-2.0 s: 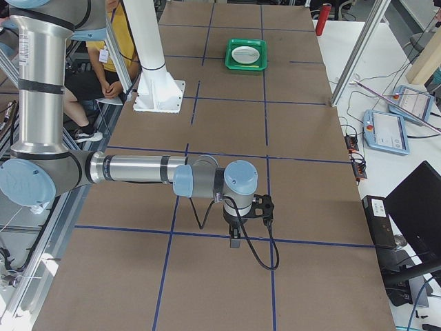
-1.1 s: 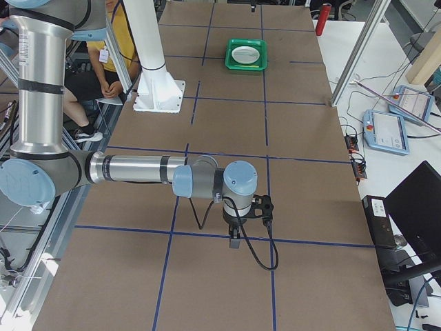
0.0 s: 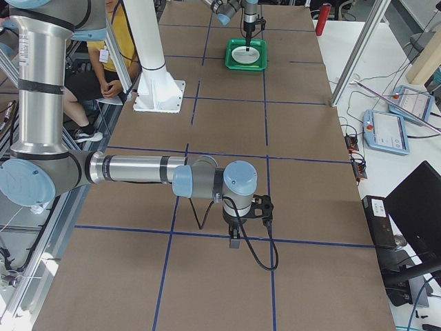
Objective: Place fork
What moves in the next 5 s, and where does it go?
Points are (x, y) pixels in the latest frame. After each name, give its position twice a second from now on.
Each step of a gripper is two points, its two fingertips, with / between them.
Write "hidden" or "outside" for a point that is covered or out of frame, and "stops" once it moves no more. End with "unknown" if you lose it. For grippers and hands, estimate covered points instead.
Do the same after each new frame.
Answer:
pale plastic fork: (246, 54) (246, 54) (246, 54) (246, 54) (246, 54) (245, 49) (243, 44) (242, 39) (243, 39) (246, 42) (248, 43)
right gripper: (247, 51)/(247, 49) (247, 53)/(247, 51) (246, 54)/(246, 53) (245, 55)/(245, 54) (245, 55)/(245, 54) (244, 51)/(244, 49) (242, 45)/(242, 44) (241, 39)/(241, 38) (243, 40)/(243, 38) (245, 42)/(245, 41) (247, 44)/(247, 42)

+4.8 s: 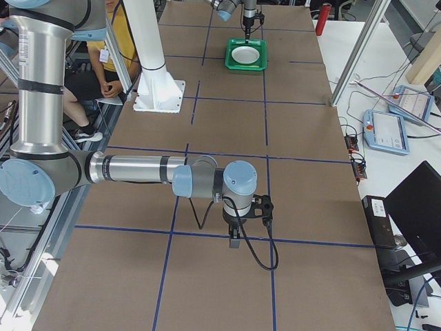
right gripper: (247, 43)/(247, 42) (248, 45)/(248, 43) (249, 42)/(249, 40) (252, 31)/(252, 29) (254, 20)/(254, 18) outside outside outside outside outside outside

